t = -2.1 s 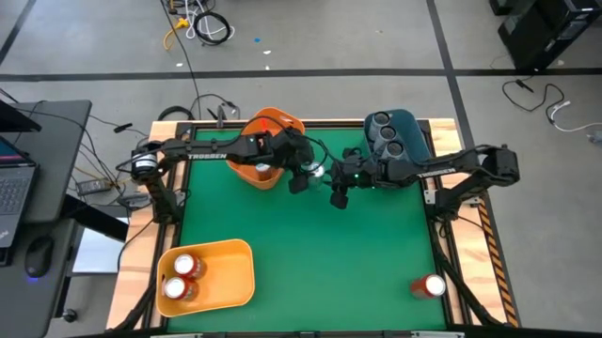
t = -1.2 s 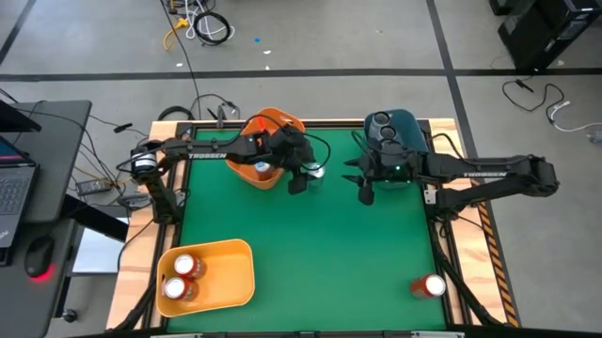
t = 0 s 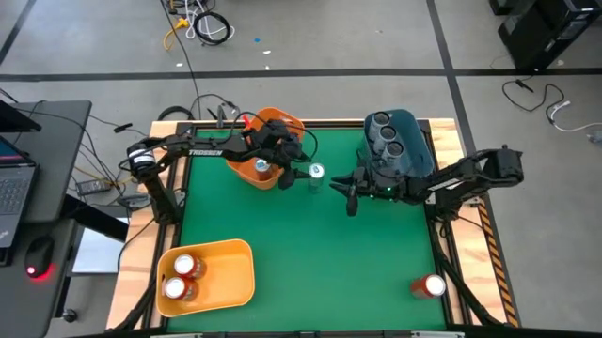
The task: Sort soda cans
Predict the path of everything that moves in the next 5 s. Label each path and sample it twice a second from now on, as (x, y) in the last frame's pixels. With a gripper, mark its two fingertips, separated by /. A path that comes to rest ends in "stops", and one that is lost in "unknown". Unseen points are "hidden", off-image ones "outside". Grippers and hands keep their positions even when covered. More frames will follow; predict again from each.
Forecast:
slim silver can: (315, 177) (315, 176) (316, 175) (317, 174) (313, 158) (299, 130) (291, 134) (286, 134) (283, 125) stops
robot's left gripper: (311, 161)/(310, 177) (311, 164)/(310, 179) (318, 165)/(318, 179) (320, 166)/(319, 176) (320, 153)/(320, 164) (296, 115)/(303, 126) (282, 126)/(290, 134) (287, 128)/(294, 136) (287, 122)/(295, 131) (279, 113)/(287, 120) (277, 115)/(285, 122)

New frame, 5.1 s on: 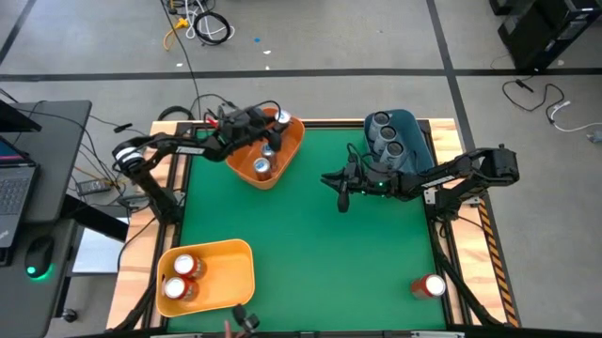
slim silver can: (282, 126) (285, 128) (285, 133) (283, 140) (282, 141) (281, 142) (280, 143) (280, 143) (282, 144) (288, 161) (301, 173)
deep orange bin: (265, 147) (265, 147) (265, 147) (265, 147) (265, 147) (265, 147) (265, 147) (265, 147) (265, 150) (276, 161) (293, 170)
slim silver can: (263, 169) (263, 169) (263, 169) (263, 169) (263, 169) (263, 169) (263, 169) (263, 169) (264, 171) (282, 189) (296, 200)
slim silver can: (270, 157) (271, 157) (271, 158) (271, 158) (270, 157) (270, 157) (270, 157) (270, 157) (271, 159) (290, 175) (306, 186)
robot's left gripper: (279, 116)/(286, 123) (285, 120)/(293, 129) (284, 119)/(294, 129) (285, 120)/(294, 131) (282, 123)/(288, 133) (260, 113)/(260, 113) (249, 103)/(249, 103) (249, 101)/(249, 101) (251, 103)/(251, 103) stops
robot's right gripper: (321, 179)/(322, 176) (321, 179)/(322, 176) (321, 179)/(322, 176) (321, 179)/(322, 176) (320, 180)/(321, 177) (314, 149)/(316, 147) (307, 124)/(310, 121) (294, 127)/(299, 121) (299, 131)/(300, 131) (311, 143)/(311, 143) (326, 155)/(326, 155)

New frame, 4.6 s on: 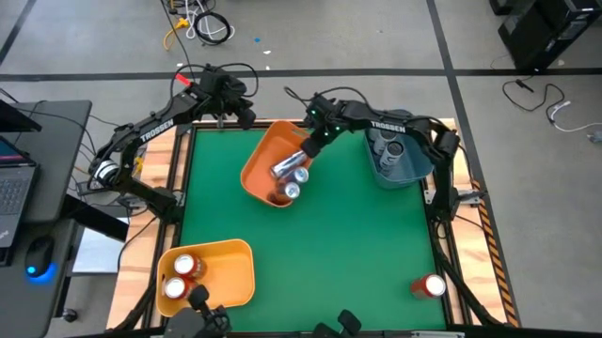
slim silver can: (289, 164) (304, 175) (314, 179) stops
deep orange bin: (278, 163) (296, 172) (308, 177) (307, 177) (301, 174) stops
slim silver can: (285, 192) (299, 202) (305, 208) (306, 206) (289, 196) stops
slim silver can: (293, 178) (309, 188) (316, 196) (317, 193) (305, 190) stops
robot's left gripper: (252, 104)/(252, 104) (253, 107)/(253, 107) (263, 112)/(263, 112) (266, 115)/(266, 115) stops
robot's right gripper: (311, 144)/(311, 144) (328, 157)/(329, 157) (343, 168)/(343, 168) (341, 167)/(342, 165) (336, 163)/(339, 159) (334, 159)/(339, 151) (334, 149)/(339, 137) (332, 152)/(331, 139) (324, 150)/(322, 142) (319, 149)/(317, 141) (322, 171)/(317, 159)

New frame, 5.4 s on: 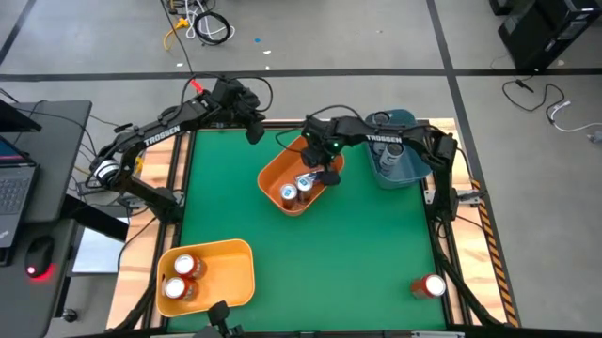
slim silver can: (314, 176) (314, 176) (315, 173) (313, 172) (307, 151) (302, 137) (313, 145) (310, 154) stops
slim silver can: (305, 190) (305, 190) (306, 188) (305, 187) (306, 180) stops
robot's left gripper: (265, 118)/(265, 118) (265, 117)/(265, 117) (265, 117)/(265, 117) (265, 117)/(265, 117) (267, 114)/(267, 114) (277, 113)/(277, 113) (294, 135)/(294, 135) (307, 148)/(307, 148) (313, 150)/(313, 150) stops
robot's right gripper: (315, 181)/(309, 166) (313, 183)/(309, 169) (312, 181)/(310, 168) (309, 182)/(308, 171) (303, 161)/(303, 152) (302, 142)/(304, 131) (314, 149)/(317, 139) (312, 157)/(315, 145) stops

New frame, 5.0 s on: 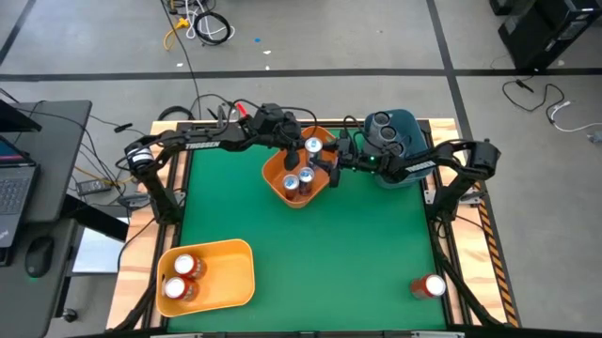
slim silver can: (313, 153) (324, 153) (324, 160) (320, 166) (325, 173) (324, 171) (324, 166) stops
robot's left gripper: (315, 151)/(315, 151) (316, 151)/(316, 151) (318, 147)/(318, 147) (319, 144)/(319, 144) (318, 146)/(318, 146) (318, 146)/(318, 146) (321, 140)/(321, 140) (316, 137)/(316, 137) (290, 156)/(290, 156) (282, 171)/(282, 171) (284, 180)/(284, 180)
robot's right gripper: (311, 155)/(315, 143) (321, 155)/(326, 145) (322, 163)/(329, 153) (313, 167)/(322, 158) (312, 168)/(322, 157) (312, 169)/(323, 157) (320, 166)/(331, 153) (327, 168)/(338, 154) (326, 173)/(334, 160) (319, 179)/(324, 169) (319, 180)/(320, 177)

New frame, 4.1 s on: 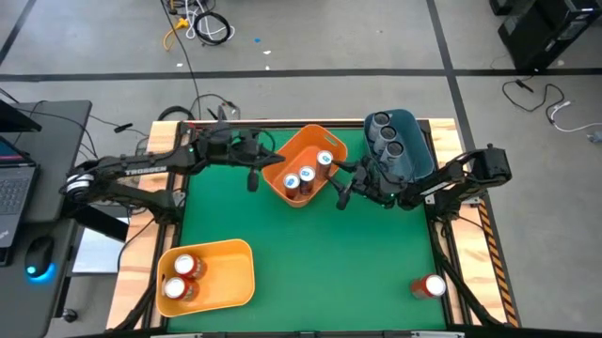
robot's left gripper: (286, 158)/(286, 158) (283, 172)/(283, 172) (284, 184)/(284, 184) (279, 196)/(279, 196) (274, 201)/(274, 201) stops
robot's right gripper: (325, 174)/(332, 162) (319, 180)/(323, 170) (319, 181)/(320, 179) (317, 183)/(317, 183) (304, 196)/(305, 193) (317, 202)/(318, 197) (332, 210)/(332, 203) (339, 218)/(339, 210) (352, 235)/(350, 224) (367, 250)/(365, 234) (401, 275)/(406, 255)

